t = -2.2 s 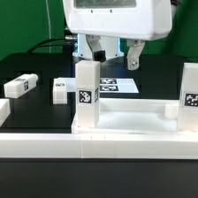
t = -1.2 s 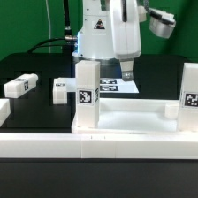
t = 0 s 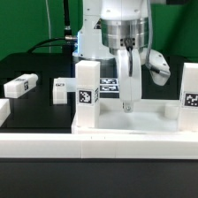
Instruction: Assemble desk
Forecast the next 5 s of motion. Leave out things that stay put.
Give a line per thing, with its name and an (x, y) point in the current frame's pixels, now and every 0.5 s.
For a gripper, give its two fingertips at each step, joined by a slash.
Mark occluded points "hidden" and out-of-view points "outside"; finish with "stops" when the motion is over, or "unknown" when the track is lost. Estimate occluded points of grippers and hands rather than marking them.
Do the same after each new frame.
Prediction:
white desk top with two attached legs: (137, 115) (137, 115) (137, 112) (136, 112) (131, 110) (127, 107) (126, 104) (130, 102) (140, 103) (134, 101) (127, 100)
gripper: (126, 94)/(129, 108) (123, 99)/(126, 111) (118, 104)/(118, 106) (118, 104)/(118, 106) (102, 103)/(103, 104) (97, 103)/(99, 105) (89, 104)/(93, 105) (90, 105)/(93, 105) (99, 109)/(103, 109) (97, 109)/(100, 108) (102, 110)/(104, 110)

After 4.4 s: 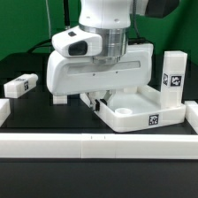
white desk top with two attached legs: (135, 101) (129, 100) (121, 99) (112, 99) (112, 100) (116, 101) (125, 106) (132, 110) stops
white desk leg with tags: (60, 91) (60, 91) (58, 91) (57, 91) stops
gripper: (98, 109)/(101, 108) (101, 110)/(103, 109) (109, 113)/(111, 112) (107, 114)/(107, 112) (120, 120)/(120, 118) (128, 121)/(128, 120) (143, 134)/(142, 132) (146, 133)/(146, 131) (146, 125)/(144, 109) (130, 92)/(130, 77) (116, 94)/(126, 81)

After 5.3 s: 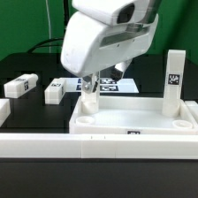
gripper: (92, 89)/(114, 79) (87, 86)/(118, 82) (39, 81)/(78, 81) (25, 78)/(62, 79) (16, 81)/(50, 82) (10, 80)/(40, 80) (14, 81)/(43, 81) (25, 80)/(52, 79) (30, 81)/(56, 80) (31, 89)/(57, 88) (37, 93)/(62, 94)

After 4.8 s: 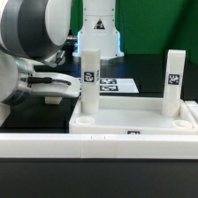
white desk leg with tags: (55, 91) (55, 91) (53, 90) (50, 89) (50, 79) (47, 74) (41, 74) (37, 70) (58, 72) (85, 73) (93, 75)
gripper: (35, 92)/(61, 92) (36, 95)/(62, 96) (43, 96)/(54, 96) (38, 94)/(50, 94) (40, 75)/(54, 73) (36, 73)/(50, 71) (28, 64)/(43, 62) (21, 54)/(39, 52) (21, 53)/(39, 53) (77, 47)/(96, 47) (92, 48)/(111, 48)

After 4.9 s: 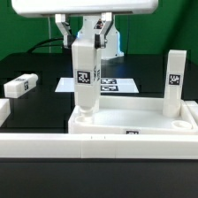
white desk leg with tags: (85, 76) (127, 72) (145, 71) (171, 72) (186, 75) (188, 81) (188, 85) (187, 87) (187, 91) (184, 90) (183, 90)
gripper: (78, 48)/(98, 47) (118, 43)/(139, 42) (141, 41)/(162, 39) (160, 43)/(181, 41) (178, 46)/outside (182, 50)/outside (184, 55)/outside (181, 57)/outside (182, 62)/outside (180, 62)/outside (168, 63)/outside

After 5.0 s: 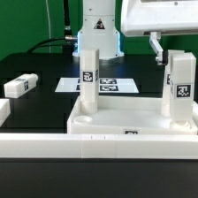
white desk top with two attached legs: (131, 111) (131, 111) (131, 111) (131, 111) (131, 111) (129, 111) (127, 109) (130, 107) (136, 106) (142, 106) (142, 106)
white desk leg with tags: (183, 90) (183, 90) (183, 90) (183, 90) (183, 90) (182, 90) (178, 91) (162, 91) (151, 91) (146, 90) (146, 90)
gripper: (168, 63)/outside (162, 49)/outside (159, 53)/outside (159, 56)/outside (164, 64)/outside (176, 65)/(196, 65) (175, 65)/(195, 66) (160, 64)/(178, 68) (153, 64)/(165, 69) (152, 64)/(163, 71) (143, 62)/(172, 74)

